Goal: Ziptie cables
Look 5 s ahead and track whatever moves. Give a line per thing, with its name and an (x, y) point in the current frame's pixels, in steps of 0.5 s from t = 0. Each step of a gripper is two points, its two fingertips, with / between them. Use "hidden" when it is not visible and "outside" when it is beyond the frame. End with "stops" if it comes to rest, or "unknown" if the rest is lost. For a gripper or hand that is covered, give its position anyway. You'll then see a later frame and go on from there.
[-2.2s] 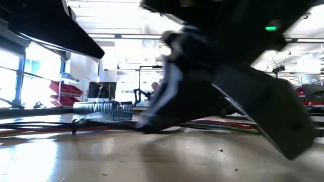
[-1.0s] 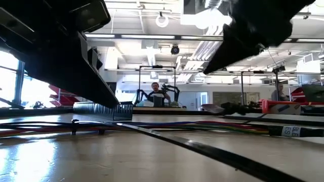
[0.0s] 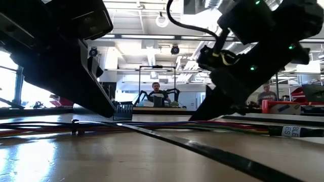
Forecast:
black zip tie: (105, 127) (127, 126) (127, 126) (132, 126) (158, 127) (177, 127) (181, 127) (184, 130) (186, 133) stops
robot's left gripper: (115, 115)/(115, 115) (114, 116)/(114, 116) (107, 125)/(107, 125) (110, 126)/(110, 126) (135, 142)/(135, 142) (168, 141)/(168, 141) (193, 65)/(193, 65) (140, 54)/(140, 54) (140, 61)/(140, 61) (144, 82)/(144, 82) (173, 122)/(173, 122)
robot's right gripper: (190, 125)/(190, 125) (181, 124)/(181, 124) (182, 127)/(182, 127) (182, 127)/(182, 127) (180, 126)/(180, 126) (180, 123)/(180, 122) (182, 97)/(181, 91) (157, 124)/(157, 120) (186, 144)/(179, 137) (224, 78)/(216, 79) (241, 134)/(235, 132)

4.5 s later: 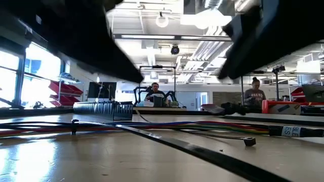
black zip tie: (186, 131) (186, 131) (186, 131) (186, 131) (186, 131) (192, 131) (206, 134) (218, 135) (215, 136) stops
black zip tie with long tail: (162, 140) (162, 140) (162, 140) (162, 141) (162, 141) (162, 141) (162, 141) (159, 144) stops
robot's left gripper: (144, 82)/(144, 82) (173, 122)/(173, 122) (173, 125)/(173, 125) (147, 124)/(147, 124) (147, 125)/(147, 125) (149, 122)/(149, 122) (152, 117)/(152, 117) (154, 115)/(154, 116) (169, 141)/(169, 146) (188, 150)/(191, 156) (172, 143)/(172, 143)
robot's right gripper: (224, 78)/(216, 79) (241, 134)/(235, 132) (228, 107)/(215, 102) (227, 123)/(203, 115) (226, 148)/(210, 145) (218, 153)/(218, 153) (206, 166)/(206, 166) (202, 138)/(202, 138) (198, 133)/(198, 133) (197, 130)/(197, 130) (195, 126)/(194, 126)

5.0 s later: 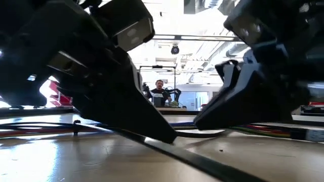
black zip tie: (215, 134) (221, 133) (228, 131) (235, 115) (274, 103) (294, 100) (294, 101) (296, 103) (263, 101) (233, 100) (227, 100)
black zip tie with long tail: (158, 146) (163, 140) (168, 134) (175, 121) (177, 124) (177, 123) (177, 122) (177, 120) stops
multicolored cable bundle: (167, 127) (168, 127) (169, 126) (171, 128) stops
robot's left gripper: (172, 143)/(172, 143) (174, 134)/(174, 134) (194, 111)/(194, 111) (195, 86)/(198, 81) (209, 68)/(213, 65) (246, 75)/(247, 74) (250, 101)/(250, 101) (265, 143)/(265, 143) (227, 146)/(227, 146) (204, 129)/(204, 129) (173, 107)/(172, 110)
robot's right gripper: (195, 126)/(194, 126) (197, 117)/(185, 110) (198, 134)/(190, 127) (217, 126)/(217, 126) (245, 74)/(245, 74) (280, 60)/(280, 60) (269, 62)/(269, 62) (270, 61)/(270, 61) (218, 80)/(218, 80) (198, 83)/(198, 83) (200, 97)/(200, 97)

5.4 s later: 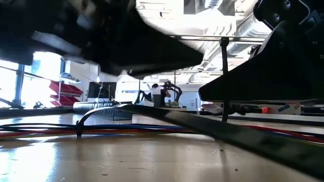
black zip tie: (226, 100) (223, 99) (223, 99) (225, 100) (224, 101) (222, 101) (221, 101) (221, 101) (220, 96) (222, 93) (225, 91)
robot's left gripper: (204, 64)/(205, 61) (239, 64)/(243, 60) (238, 57)/(238, 57) (238, 56)/(238, 56) (234, 69)/(234, 69) (234, 71)/(234, 71) (233, 74)/(233, 74) (233, 75)/(233, 75) (234, 68)/(234, 68) (234, 67)/(234, 67) (238, 65)/(238, 65)
robot's right gripper: (198, 96)/(198, 96) (195, 90)/(195, 90) (195, 89)/(195, 89) (196, 91)/(196, 91) (236, 72)/(222, 84) (232, 85)/(234, 88) (210, 118)/(218, 125) (210, 121)/(213, 125) (215, 112)/(215, 112) (213, 81)/(213, 81) (218, 78)/(218, 78)

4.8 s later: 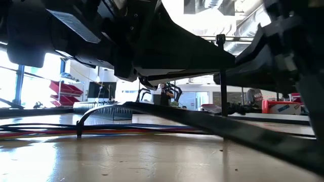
black zip tie: (223, 92) (227, 89) (227, 89) (228, 89) (227, 88) (226, 91) (225, 94) (228, 93) (230, 88) stops
black zip tie with long tail: (177, 114) (180, 110) stops
robot's left gripper: (235, 66)/(235, 66) (239, 65)/(239, 65) (239, 65)/(239, 65) (238, 67)/(238, 67) (240, 66)/(240, 66) (240, 82)/(240, 82) (242, 80)/(242, 80) (244, 73)/(244, 73) (243, 76)/(243, 76) stops
robot's right gripper: (215, 84)/(215, 84) (218, 77)/(218, 77) (217, 79)/(217, 79) (223, 77)/(223, 77) (217, 82)/(217, 82) (207, 62)/(207, 62) (212, 58)/(212, 58) (213, 57)/(213, 57) (217, 67)/(217, 65) (220, 78)/(214, 54) (218, 83)/(218, 82)

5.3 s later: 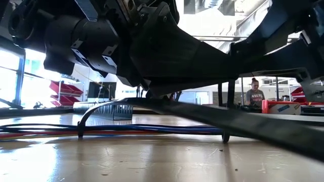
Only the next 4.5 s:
black zip tie: (228, 90) (229, 88) (229, 90) (229, 93) (229, 96) (234, 90) (238, 86) (239, 83) (237, 81) (236, 79)
black zip tie with long tail: (180, 109) (180, 112) (181, 110) (183, 107) (185, 104) (183, 105) (182, 110) (182, 116) stops
robot's left gripper: (243, 76)/(243, 76) (244, 75)/(244, 75) (247, 61)/(247, 61) (245, 62)/(245, 62) (245, 95)/(245, 95) (255, 87)/(255, 87) (257, 73)/(257, 73) (253, 70)/(253, 70) (250, 63)/(250, 63) (248, 65)/(248, 65)
robot's right gripper: (216, 74)/(216, 74) (220, 61)/(220, 61) (219, 48)/(213, 35) (278, 33)/(247, 43) outside/(297, 78) outside (318, 135)/(300, 122) (288, 108)/(271, 92) (311, 25)/(308, 57) (238, 43)/(250, 66)

